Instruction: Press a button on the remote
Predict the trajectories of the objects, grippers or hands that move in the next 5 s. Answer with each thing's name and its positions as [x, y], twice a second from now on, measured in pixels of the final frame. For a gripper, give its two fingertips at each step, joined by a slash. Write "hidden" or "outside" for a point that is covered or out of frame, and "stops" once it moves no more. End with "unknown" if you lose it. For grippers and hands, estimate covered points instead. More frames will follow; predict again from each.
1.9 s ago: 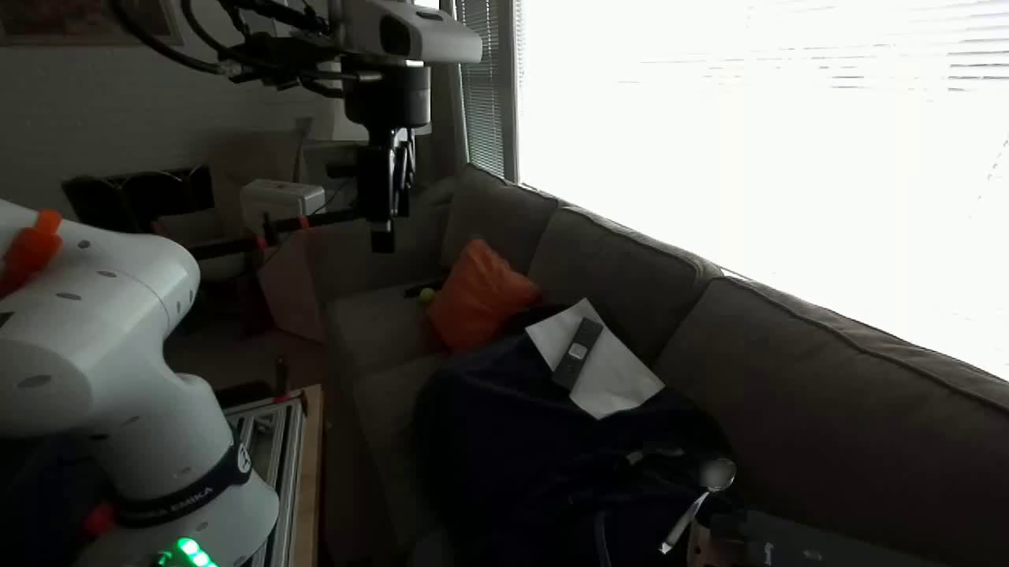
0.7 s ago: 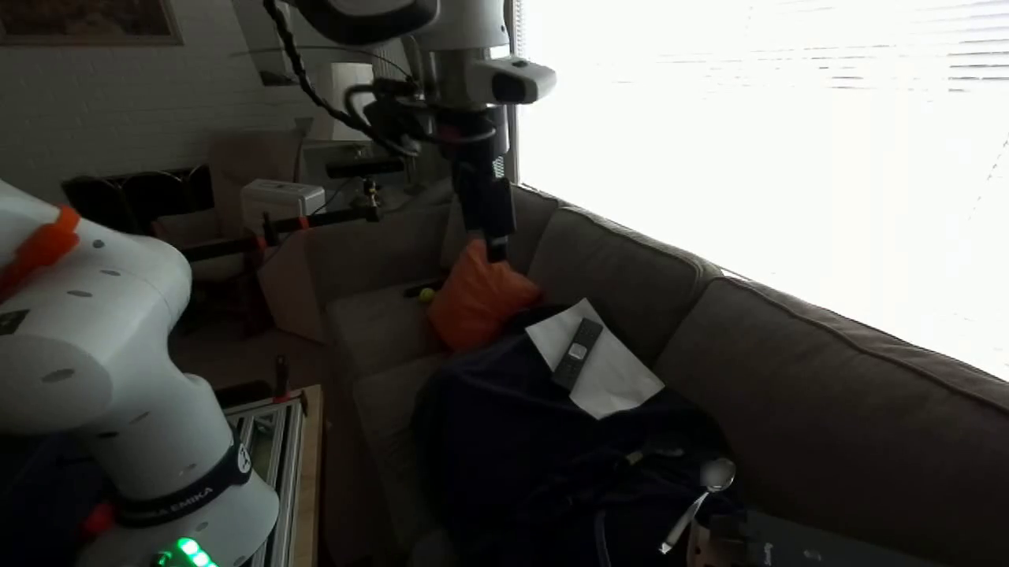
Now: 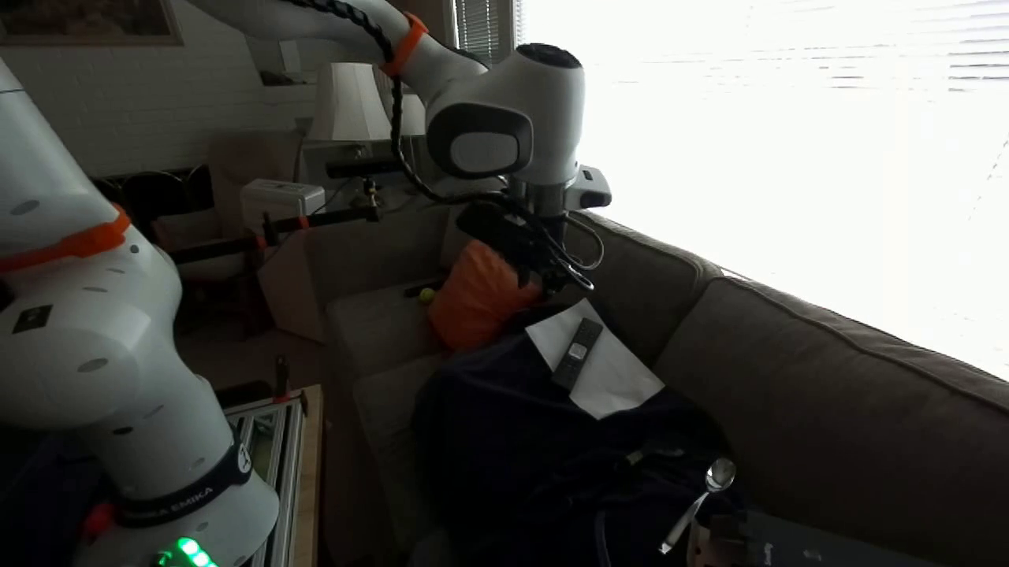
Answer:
gripper: [547, 300]/[524, 286] [548, 310]/[548, 310] [549, 307]/[549, 307] [549, 307]/[549, 307] [551, 313]/[551, 312] [550, 336]/[550, 336] [543, 348]/[543, 348] [535, 366]/[535, 366] [544, 370]/[544, 370] [554, 376]/[553, 376] [555, 380]/[555, 380]

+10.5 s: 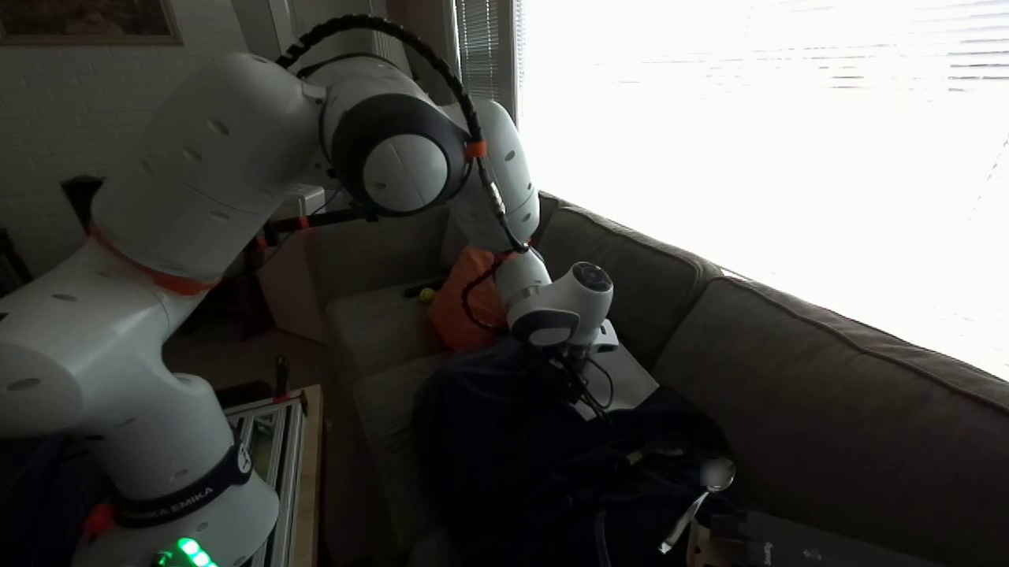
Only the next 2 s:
gripper: [553, 392]/[552, 392] [566, 382]/[566, 382] [580, 363]/[579, 363] [573, 363]/[570, 361] [579, 352]/[554, 334]

